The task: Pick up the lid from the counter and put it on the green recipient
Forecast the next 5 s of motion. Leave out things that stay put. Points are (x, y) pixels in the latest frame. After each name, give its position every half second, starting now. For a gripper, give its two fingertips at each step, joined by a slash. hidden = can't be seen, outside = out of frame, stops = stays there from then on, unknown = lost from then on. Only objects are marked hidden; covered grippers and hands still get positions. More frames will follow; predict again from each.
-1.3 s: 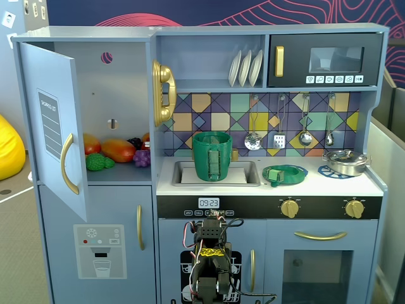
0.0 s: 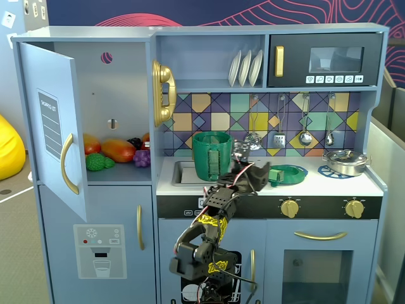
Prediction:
green round lid: (284, 175) (284, 175) (284, 175) (284, 175) (284, 175) (279, 153) (252, 126) (205, 123) (212, 128) (213, 131) (212, 134)
black robot gripper: (249, 163)/(269, 162) (268, 166)/(289, 165) (271, 172)/(284, 170) (273, 173)/(282, 173) (274, 173)/(281, 173) (270, 152)/(277, 153) (245, 126)/(252, 127) (205, 122)/(212, 121) (210, 124)/(217, 124) (210, 126)/(217, 126) (210, 128)/(217, 128)

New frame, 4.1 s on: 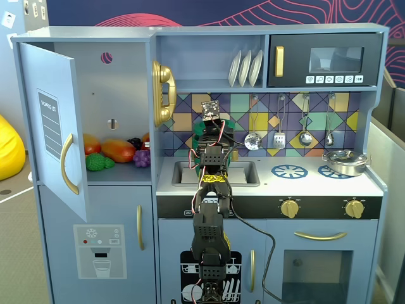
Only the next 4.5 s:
green round lid: (214, 129) (213, 131) (212, 134) (211, 137) stops
black robot gripper: (211, 124)/(218, 124) (210, 126)/(217, 126) (209, 129)/(217, 129) (209, 131)/(216, 131) (209, 134)/(217, 134) (209, 137)/(217, 137) (209, 140)/(218, 140) (211, 166)/(218, 166) (213, 193)/(219, 193) (215, 214)/(219, 214)

